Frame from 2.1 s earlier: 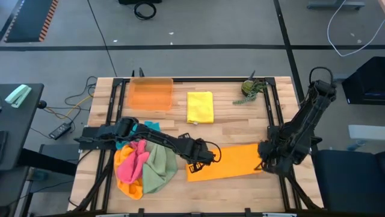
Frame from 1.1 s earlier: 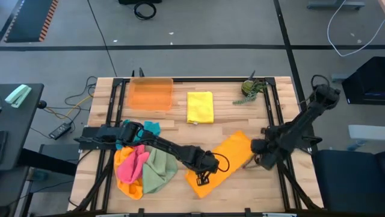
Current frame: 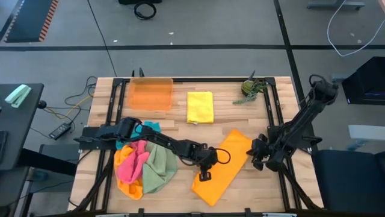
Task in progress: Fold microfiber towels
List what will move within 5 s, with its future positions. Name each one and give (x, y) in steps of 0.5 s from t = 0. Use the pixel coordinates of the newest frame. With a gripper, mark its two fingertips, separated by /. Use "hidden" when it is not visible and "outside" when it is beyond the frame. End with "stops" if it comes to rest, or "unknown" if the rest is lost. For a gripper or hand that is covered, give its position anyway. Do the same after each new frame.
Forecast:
robot's left gripper: (211, 167)/(211, 167) (218, 173)/(218, 174) (222, 159)/(222, 159) (219, 161)/(219, 162) (218, 169)/(218, 170) (227, 183)/(226, 185) (224, 183)/(224, 185) (223, 158)/(223, 158) (219, 154)/(219, 155) stops
robot's right gripper: (247, 152)/(247, 152) (241, 137)/(241, 137) (238, 166)/(238, 166) (241, 175)/(241, 175) (246, 167)/(246, 167) (260, 193)/(260, 193) (249, 192)/(249, 191) (238, 177)/(238, 177) (235, 165)/(235, 165) stops

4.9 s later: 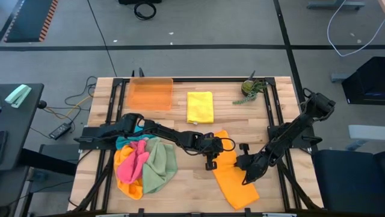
orange microfiber towel: (230, 170) (224, 161) (221, 157) (221, 157) (221, 157) (221, 157) (222, 157) (223, 157) (224, 158) stops
robot's left gripper: (219, 154)/(219, 155) (224, 166)/(224, 167) (223, 180)/(223, 180) (225, 186)/(224, 192) (224, 186)/(223, 193) (224, 188)/(223, 190) (236, 179)/(236, 180) (240, 159)/(240, 159) (240, 179)/(240, 179) (238, 192)/(238, 192) (234, 192)/(234, 192)
robot's right gripper: (234, 165)/(234, 165) (230, 160)/(230, 155) (224, 154)/(225, 150) (239, 163)/(239, 159) (243, 168)/(243, 164) (243, 168)/(243, 163) (251, 175)/(250, 171) (254, 176)/(254, 173) (258, 177)/(257, 174) (256, 175)/(256, 172) (254, 179)/(254, 176)

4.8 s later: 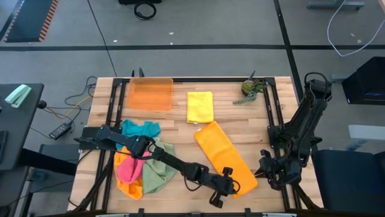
orange microfiber towel: (226, 159) (226, 159) (226, 159) (226, 159) (226, 159) (226, 159) (226, 159) (226, 159) (226, 162) (227, 169) (228, 172)
robot's left gripper: (237, 192)/(236, 193) (232, 190)/(232, 190) (234, 188)/(233, 193) (228, 179)/(228, 181) (227, 178)/(227, 179) (226, 178)/(226, 179) (226, 179)/(226, 179) (227, 177)/(227, 177) (227, 180)/(227, 181) (221, 193)/(221, 193) (221, 193)/(220, 194)
robot's right gripper: (255, 177)/(255, 174) (251, 181)/(250, 178) (252, 182)/(251, 180) (252, 183)/(251, 180) (249, 184)/(248, 182) (254, 183)/(253, 181) (244, 175)/(244, 173) (244, 172)/(243, 170) (228, 160)/(228, 159) (236, 174)/(235, 172) (253, 193)/(251, 192)

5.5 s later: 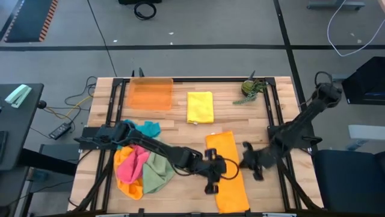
orange microfiber towel: (227, 172) (227, 172) (227, 172) (227, 172) (227, 172) (227, 172) (227, 172) (227, 172) (226, 169) (220, 144) (219, 150)
robot's left gripper: (223, 171)/(223, 177) (223, 147)/(224, 153) (221, 148)/(222, 152) (213, 136)/(216, 141) (205, 132)/(210, 137) (206, 134)/(211, 140) (210, 138)/(213, 143) (211, 142)/(211, 142) (214, 137)/(214, 137) (212, 127)/(212, 127) (218, 159)/(218, 159)
robot's right gripper: (238, 168)/(237, 166) (236, 149)/(236, 144) (235, 148)/(236, 141) (234, 139)/(237, 133) (230, 136)/(234, 132) (228, 137)/(232, 133) (229, 137)/(232, 133) (230, 136)/(230, 135) (227, 132)/(227, 132) (232, 123)/(232, 123) (238, 149)/(238, 149)

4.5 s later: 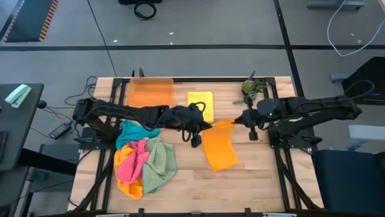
robot's left gripper: (212, 127)/(212, 127) (218, 159)/(218, 159) (219, 162)/(219, 163) (219, 162)/(219, 163) (208, 138)/(209, 139) (198, 109)/(198, 110) (207, 135)/(207, 136) (210, 143)/(210, 143) (215, 151)/(215, 151) (218, 156)/(218, 157) (218, 159)/(218, 160)
robot's right gripper: (232, 123)/(232, 123) (238, 149)/(238, 149) (237, 152)/(237, 152) (237, 151)/(237, 151) (225, 130)/(225, 130) (216, 107)/(216, 107) (225, 129)/(225, 129) (229, 138)/(228, 136) (236, 144)/(235, 137) (235, 147)/(235, 140) (233, 149)/(233, 149)

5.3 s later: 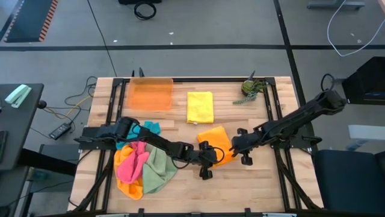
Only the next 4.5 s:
orange microfiber towel: (216, 146) (217, 146) (217, 147) (217, 148) (218, 148) (218, 153) (221, 161) stops
robot's left gripper: (217, 162)/(217, 162) (218, 154)/(219, 162) (214, 152)/(215, 156) (214, 152)/(215, 155) (213, 140)/(214, 142) (207, 148)/(207, 148) (213, 167)/(214, 167) (222, 152)/(222, 153) (218, 153)/(218, 153) (216, 150)/(216, 150)
robot's right gripper: (234, 152)/(234, 152) (236, 151)/(236, 151) (233, 154)/(233, 154) (236, 158)/(236, 158) (227, 150)/(227, 150) (224, 156)/(224, 156) (233, 163)/(233, 163) (231, 174)/(231, 174) (229, 176)/(229, 176) (230, 178)/(230, 178)

